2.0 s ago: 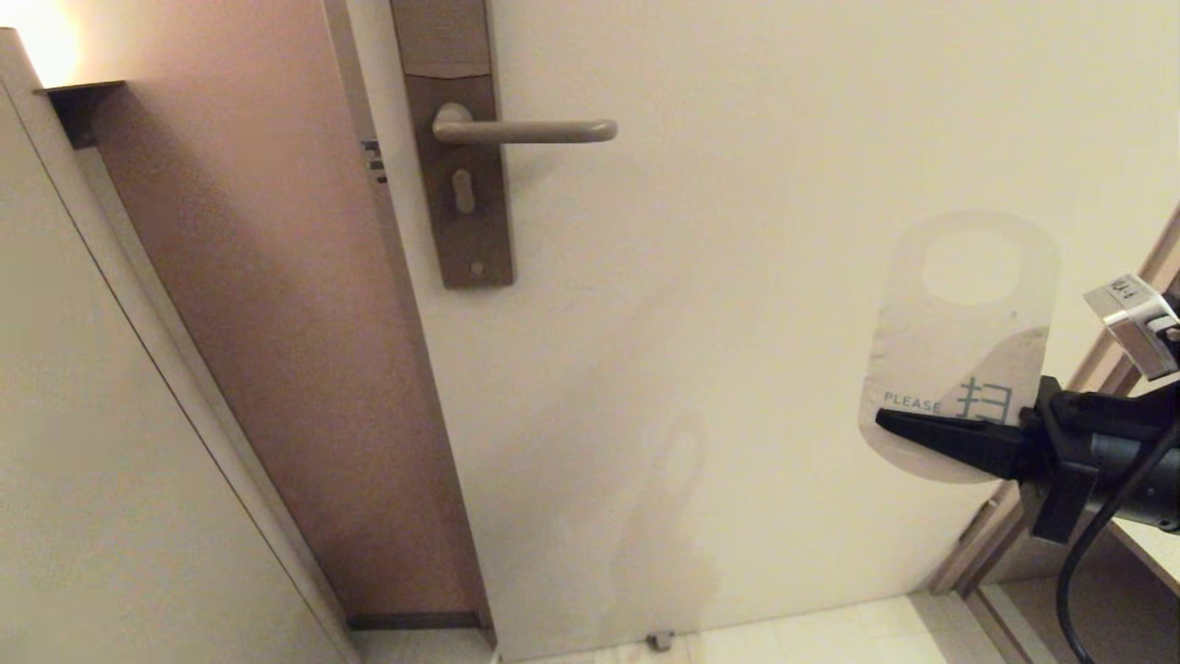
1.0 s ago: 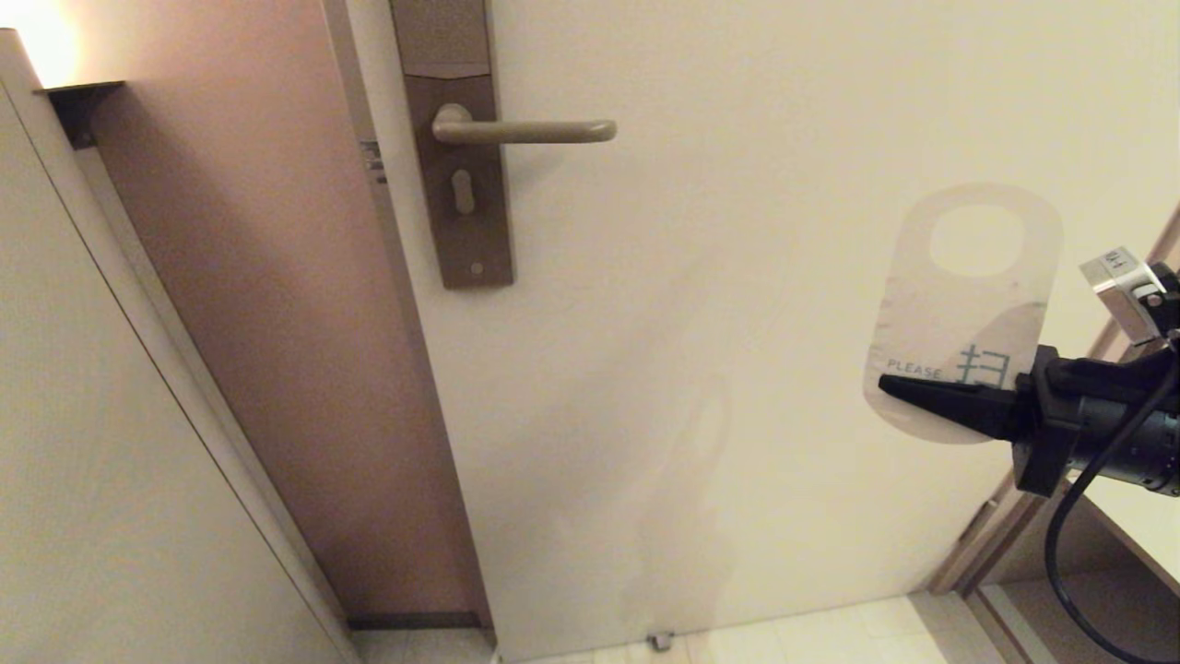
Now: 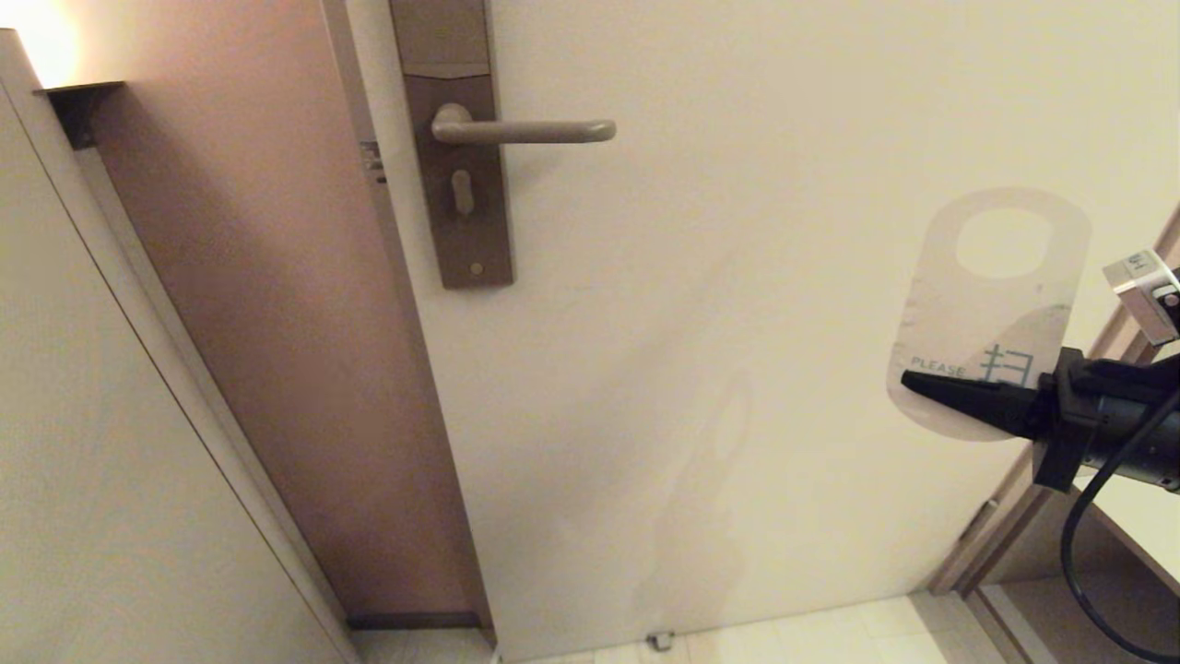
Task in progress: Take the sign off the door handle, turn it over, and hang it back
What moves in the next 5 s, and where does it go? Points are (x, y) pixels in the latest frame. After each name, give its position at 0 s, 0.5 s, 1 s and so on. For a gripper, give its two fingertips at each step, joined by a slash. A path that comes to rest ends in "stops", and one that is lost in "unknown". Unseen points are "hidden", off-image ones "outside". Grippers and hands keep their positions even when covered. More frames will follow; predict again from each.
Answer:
double-sided door hanger sign: (988, 314) (996, 314) (999, 318) (999, 310) (999, 280) (996, 198) (933, 185) (879, 188) (828, 192) (776, 193) (724, 191)
robot's right gripper: (906, 375)/(909, 369) (910, 375)/(913, 368) (913, 380)/(916, 373) (914, 374)/(917, 367) (912, 346)/(915, 339) (901, 265)/(907, 260) (840, 250)/(849, 246) (805, 255)/(814, 250) (767, 273)/(779, 268) (699, 270)/(711, 264) (668, 264)/(680, 258)

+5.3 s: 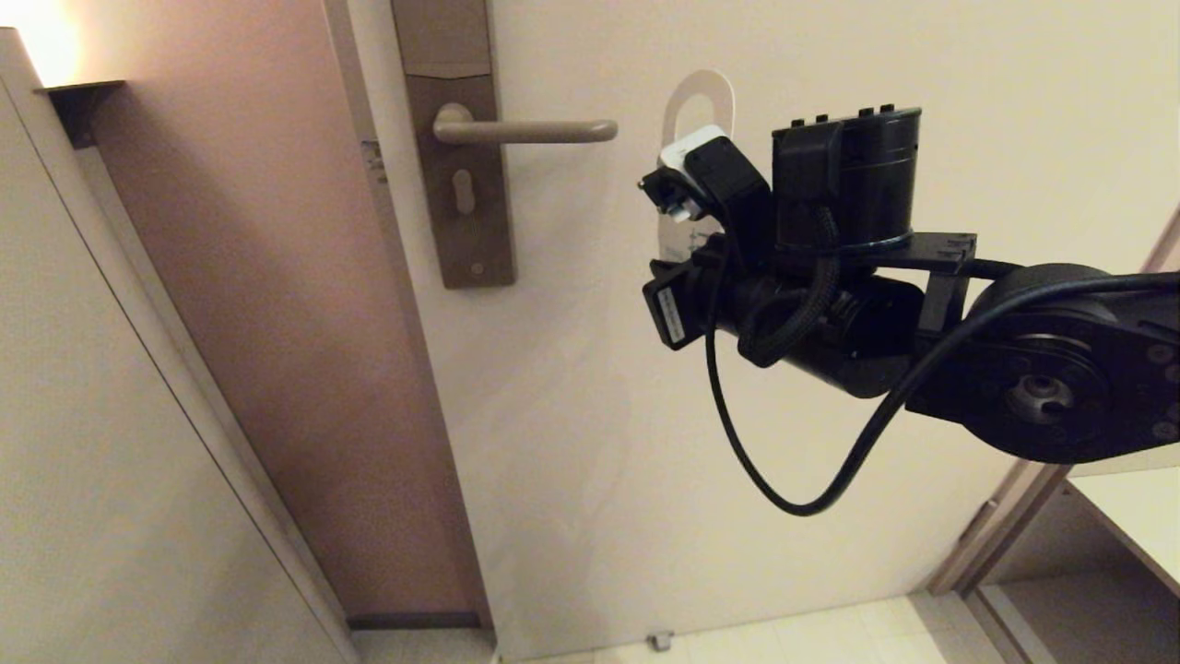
double-sided door hanger sign: (697, 190) (663, 172) (643, 174) (627, 172) (598, 181) (565, 185) (537, 182) (530, 190) (510, 193) (502, 199) (503, 205)
robot's right gripper: (654, 260)/(666, 253) (622, 241)/(634, 234) (609, 242)/(620, 235) (595, 243)/(607, 237) (570, 254)/(581, 247) (537, 265)/(550, 258) (512, 250)/(525, 244) (508, 263)/(521, 257) (489, 275)/(502, 268) (485, 269)/(498, 263) (463, 286)/(520, 258)

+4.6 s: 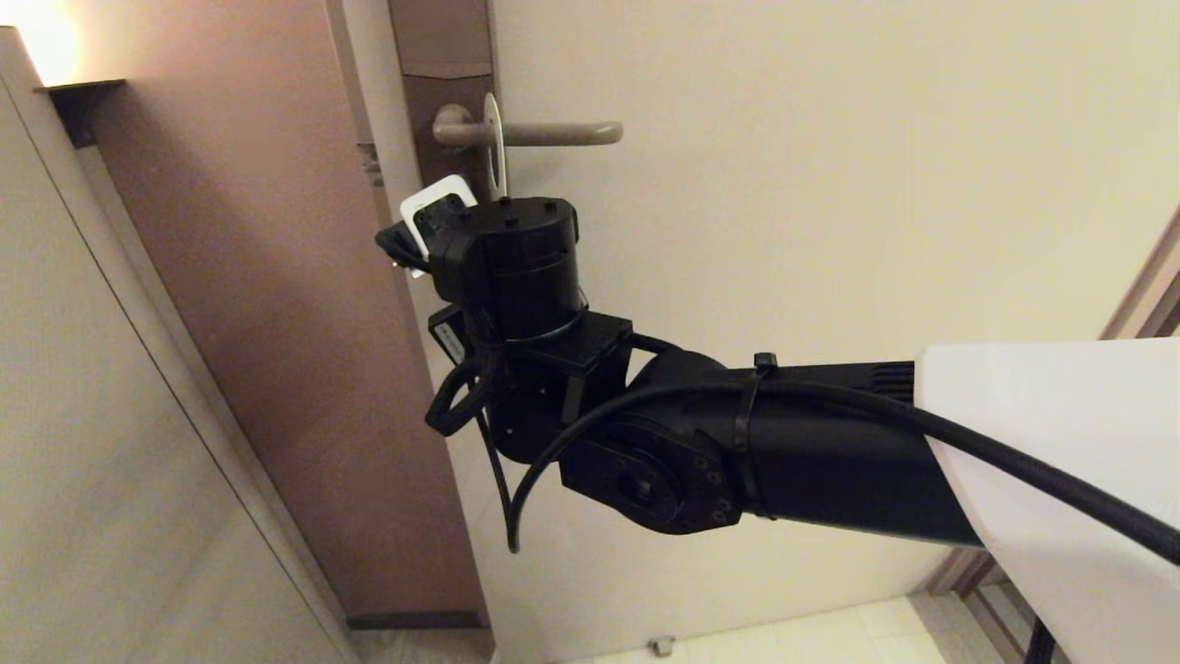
double-sided door hanger sign: (501, 201) (503, 206) (506, 207) (508, 208) (509, 208) (509, 208) (509, 208) (509, 208) (501, 208) (474, 206) (460, 205)
robot's right gripper: (485, 271)/(498, 265) (460, 288)/(526, 255) (485, 304)/(578, 253) (532, 321)/(642, 256) (561, 294)/(634, 254) (588, 254)/(590, 253) (565, 261)/(567, 260) (523, 240)/(526, 240) (502, 254)/(504, 253) (449, 232)/(451, 232) (416, 221)/(418, 220)

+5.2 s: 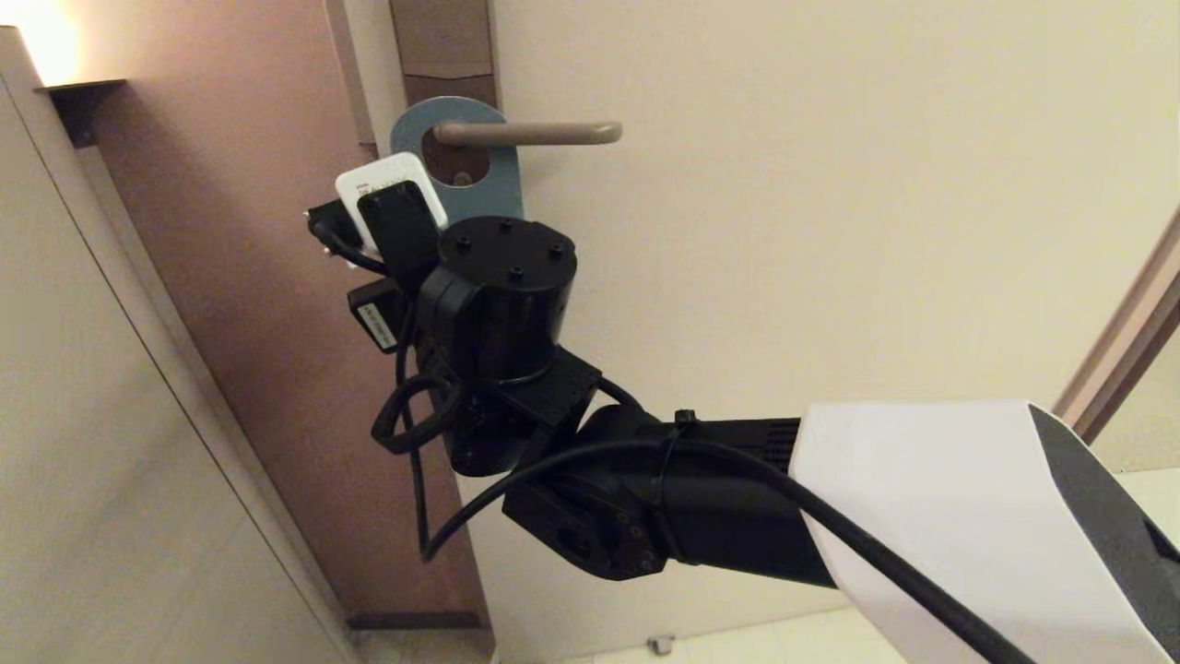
robot's right gripper: (411, 224)/(413, 224) (429, 238)/(431, 237) (442, 249)/(444, 248) (491, 289)/(493, 288) (633, 320)/(635, 319) (831, 294)/(833, 293) (994, 334)/(996, 333) (1074, 417)/(1077, 416) (1138, 520)/(1141, 519) (1177, 643)/(1178, 643) outside

